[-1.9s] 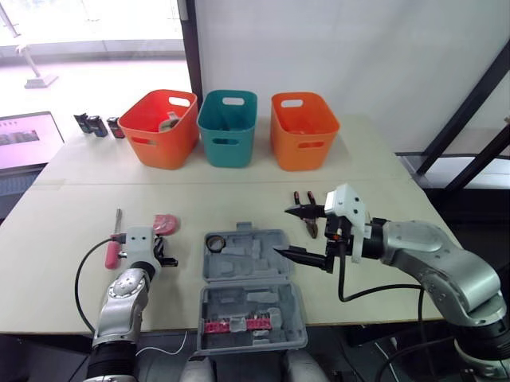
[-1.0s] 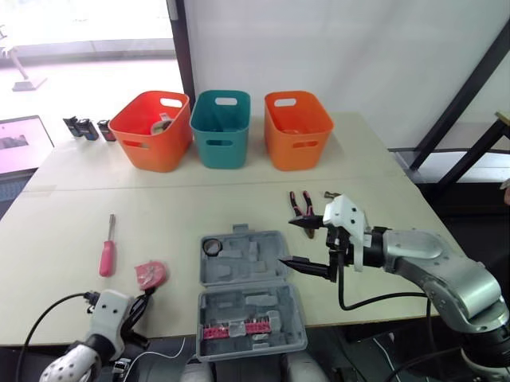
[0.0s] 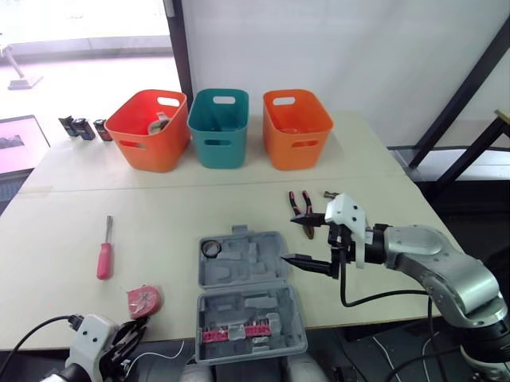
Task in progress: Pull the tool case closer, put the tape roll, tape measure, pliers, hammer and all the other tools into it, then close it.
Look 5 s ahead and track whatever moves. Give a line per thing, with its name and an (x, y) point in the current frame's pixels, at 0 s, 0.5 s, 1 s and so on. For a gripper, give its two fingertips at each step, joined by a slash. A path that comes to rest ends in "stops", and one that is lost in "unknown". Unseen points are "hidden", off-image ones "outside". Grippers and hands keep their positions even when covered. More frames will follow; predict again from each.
pink tape measure: (143, 301) (143, 301) (143, 301) (148, 294) (150, 289) (192, 258) (218, 245) (229, 246) (232, 245) (292, 263) (310, 274)
left gripper: (143, 319)/(148, 326) (131, 298)/(134, 322) (128, 283)/(129, 320) (144, 280)/(151, 313) (144, 277)/(157, 306) (185, 244)/(191, 276) (213, 229)/(214, 263) (225, 230)/(225, 265) (232, 226)/(231, 268) (212, 244)/(211, 287) (208, 250)/(208, 294)
right gripper: (290, 220)/(280, 257) (287, 222)/(278, 260) (285, 226)/(277, 263) (286, 227)/(277, 265) (286, 227)/(277, 266) (255, 243)/(250, 259) (238, 247)/(235, 251) (234, 240)/(233, 244) (239, 237)/(237, 241) (299, 255)/(297, 260) (320, 261)/(316, 270)

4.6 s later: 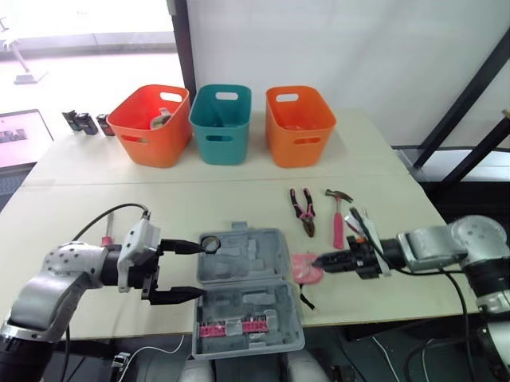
pink tape measure: (307, 268) (311, 275) (315, 281) (319, 288) (319, 288) (319, 288) (319, 288) (309, 267) (276, 235) (272, 242) (269, 244)
left gripper: (206, 249)/(206, 292) (209, 250)/(209, 294) (211, 251)/(211, 296) (213, 252)/(214, 298) (211, 251)/(213, 297) (209, 250)/(213, 296) (206, 252)/(211, 298) (202, 244)/(207, 287) (183, 232)/(191, 269) stops
right gripper: (314, 259)/(312, 264) (322, 261)/(317, 271) (329, 263)/(322, 279) (337, 265)/(328, 286) (326, 266)/(326, 295) (315, 268)/(325, 305) (309, 272)/(322, 307) (303, 253)/(310, 283) (273, 228)/(279, 244) (270, 236)/(273, 252) (268, 236)/(270, 254)

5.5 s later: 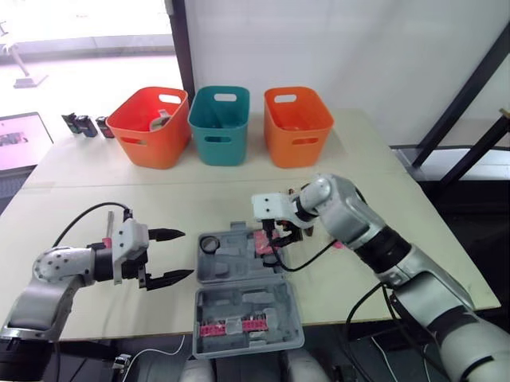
left gripper: (186, 234)/(194, 271) (186, 234)/(195, 271) (186, 235)/(195, 271) (186, 235)/(195, 271) (186, 235)/(195, 271) (132, 239)/(148, 268) (34, 262)/(61, 282) (69, 257)/(93, 280) (151, 248)/(165, 281) (178, 252)/(188, 290) (184, 255)/(194, 295)
right gripper: (269, 227)/(271, 244) (270, 230)/(269, 246) (270, 234)/(268, 247) (270, 237)/(266, 248) (267, 238)/(265, 249) (341, 205)/(329, 223) (441, 256)/(419, 277) (412, 247)/(390, 268) (334, 221)/(307, 232) (312, 220)/(289, 226) (305, 220)/(297, 224)

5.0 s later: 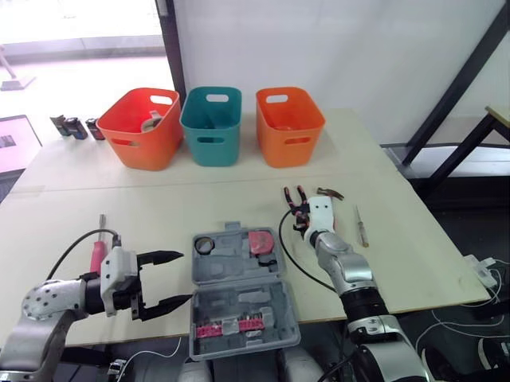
pink and black pliers: (299, 210) (278, 174) (255, 211) (232, 249) (226, 260) (226, 263) stops
left gripper: (184, 255)/(194, 295) (179, 251)/(190, 289) (175, 254)/(185, 291) (171, 256)/(181, 294) (171, 257)/(180, 294) (171, 255)/(181, 292) (174, 251)/(183, 287) (175, 248)/(185, 284) (172, 250)/(183, 286) (170, 252)/(180, 288) (169, 262)/(178, 290)
right gripper: (305, 220)/(297, 224) (291, 180)/(285, 185) (271, 211)/(267, 218) (250, 243)/(249, 250) (245, 253)/(244, 261) (244, 255)/(244, 266) (240, 255)/(240, 265) (235, 255)/(235, 263) (236, 258)/(236, 265) (237, 253)/(237, 259) (252, 230)/(251, 236)

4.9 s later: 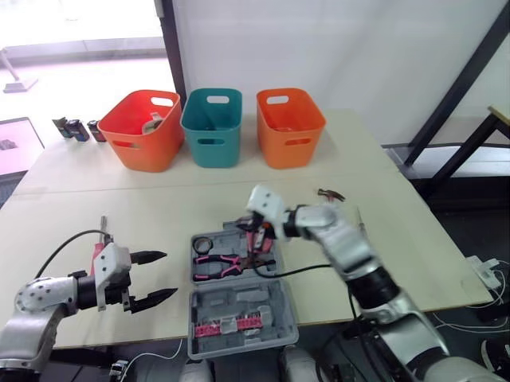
pink tape measure: (259, 240) (259, 240) (261, 234) (262, 227) (265, 217) (262, 217) (260, 215) stops
pink and black pliers: (228, 266) (229, 265) (231, 256) (233, 247) (236, 235) (233, 236) stops
grey tool case: (241, 290) (241, 290) (241, 280) (241, 270) (244, 255) (241, 255) stops
black tape roll: (202, 244) (202, 244) (206, 236) (210, 228) (214, 217) (211, 218) (209, 216) stops
left gripper: (167, 255)/(178, 289) (176, 292)/(178, 296) (189, 277)/(189, 280) (202, 261)/(201, 264) (207, 248)/(204, 251) (206, 249)/(202, 252) (204, 247)/(201, 250) (203, 247)/(200, 251) (202, 250)/(199, 253) (197, 252)/(195, 255) (132, 242)/(139, 253)
right gripper: (237, 220)/(236, 226) (312, 271)/(309, 275) (294, 261)/(293, 265) (277, 252)/(277, 256) (277, 241)/(277, 245) (275, 242)/(275, 246) (272, 238)/(272, 242) (270, 237)/(270, 241) (271, 239)/(271, 243) (284, 239)/(284, 243) (344, 229)/(337, 240)

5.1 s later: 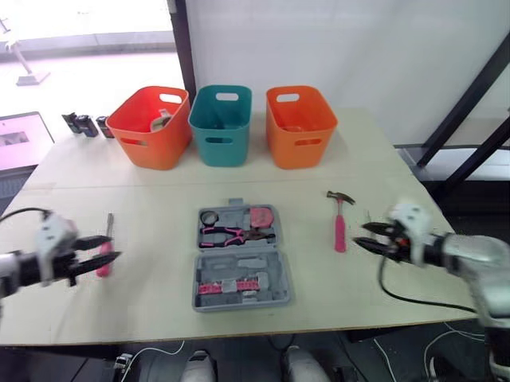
thin clear tester screwdriver: (372, 232) (362, 228) (362, 228) (362, 228) (362, 228) (366, 218) (346, 225) (306, 261) (298, 267) stops
left gripper: (112, 238)/(122, 252) (38, 263)/(65, 283) (41, 256)/(69, 275) (150, 245)/(165, 277) (196, 251)/(207, 294) (200, 247)/(210, 289) (201, 241)/(211, 283) (201, 239)/(212, 280) (199, 238)/(212, 278) (200, 241)/(211, 282) (202, 245)/(212, 287)
right gripper: (361, 226)/(352, 239) (422, 251)/(401, 273) (418, 245)/(395, 267) (387, 233)/(358, 241) (372, 226)/(354, 228) (367, 218)/(361, 220) (347, 225)/(342, 228) (313, 257)/(301, 259) (311, 232)/(301, 251) (310, 213)/(306, 243) (308, 244)/(288, 256)

